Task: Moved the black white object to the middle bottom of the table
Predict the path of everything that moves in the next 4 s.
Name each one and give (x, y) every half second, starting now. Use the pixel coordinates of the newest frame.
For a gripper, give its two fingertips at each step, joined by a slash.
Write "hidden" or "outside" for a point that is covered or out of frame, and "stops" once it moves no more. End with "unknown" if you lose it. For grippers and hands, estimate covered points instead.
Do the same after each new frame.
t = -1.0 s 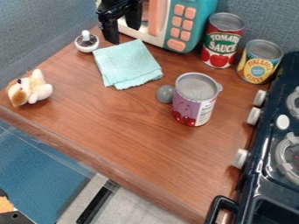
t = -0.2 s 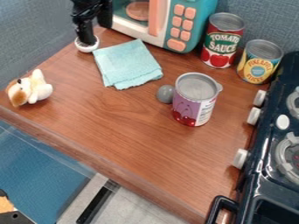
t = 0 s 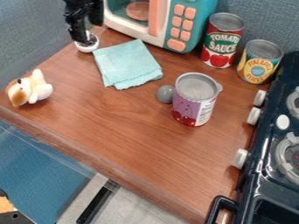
black and white toy mushroom: (87, 42) (86, 42) (82, 46) (83, 38) (84, 30) (124, 58) (131, 103) (119, 115) (106, 126)
black robot gripper: (81, 42)/(98, 25) (79, 49)/(94, 33) (81, 48)/(88, 40) (82, 40)/(89, 33) (84, 33)/(91, 27) (123, 63)/(131, 56) (130, 108)/(139, 101) (116, 121)/(130, 105) (101, 133)/(121, 108)

